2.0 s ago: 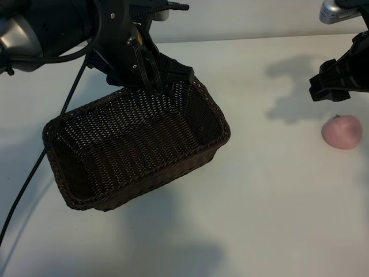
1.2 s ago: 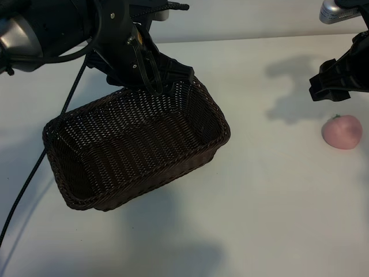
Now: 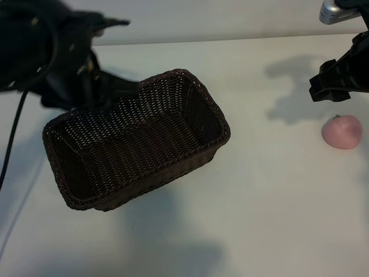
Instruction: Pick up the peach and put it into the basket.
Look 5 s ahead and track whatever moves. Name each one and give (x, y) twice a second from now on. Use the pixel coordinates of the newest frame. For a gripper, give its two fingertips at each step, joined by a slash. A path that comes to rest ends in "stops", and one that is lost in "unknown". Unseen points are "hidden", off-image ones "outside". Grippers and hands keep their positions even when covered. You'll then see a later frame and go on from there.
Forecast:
dark brown wicker basket: (137, 140) (137, 140) (137, 140) (137, 140) (139, 141) (144, 144) (149, 144) (157, 137) (164, 129) (176, 111) (194, 96)
robot's left gripper: (77, 103)/(111, 104) (49, 144)/(81, 136) (51, 167)/(81, 156) (50, 173)/(80, 161) (51, 179)/(80, 167) (65, 180)/(92, 167) (76, 174)/(94, 165) (74, 156)/(92, 146) (83, 139)/(96, 129) (98, 111)/(109, 101) (116, 92)/(126, 81)

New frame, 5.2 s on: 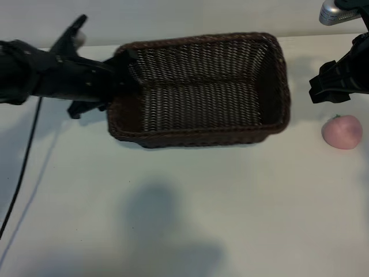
dark brown wicker basket: (199, 91) (212, 101) (213, 106) (214, 109) (214, 111) (218, 113) stops
robot's left gripper: (128, 95)/(139, 85) (146, 107)/(157, 98) (147, 107)/(157, 98) (148, 111)/(158, 102) (148, 113)/(159, 104) (149, 111)/(169, 94) (134, 106)/(157, 94) (91, 79)/(120, 73) (34, 72)/(67, 70) outside outside

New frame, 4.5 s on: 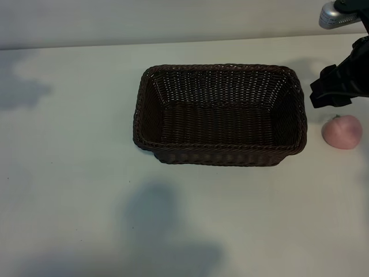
pink peach: (342, 132) (342, 132) (342, 132) (342, 132) (342, 132) (342, 132) (342, 132) (344, 133) (348, 133) (358, 108) (349, 78)
robot's right gripper: (307, 106)/(335, 97) (307, 106)/(335, 97) (307, 107)/(335, 97) (307, 107)/(335, 97) (307, 107)/(335, 97) (333, 94)/(364, 86) (335, 104)/(364, 98) (320, 125)/(346, 120) (332, 131)/(345, 129) (345, 119)/(348, 118) (367, 57)/outside

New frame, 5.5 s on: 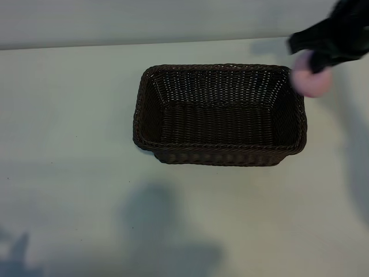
pink peach: (311, 75) (284, 93) (257, 111) (248, 109) (243, 117) stops
robot's right gripper: (302, 72)/(305, 71) (246, 86)/(248, 85) (240, 119)/(242, 119) (226, 106)/(250, 98) (270, 67)/(298, 58) outside outside outside outside outside outside

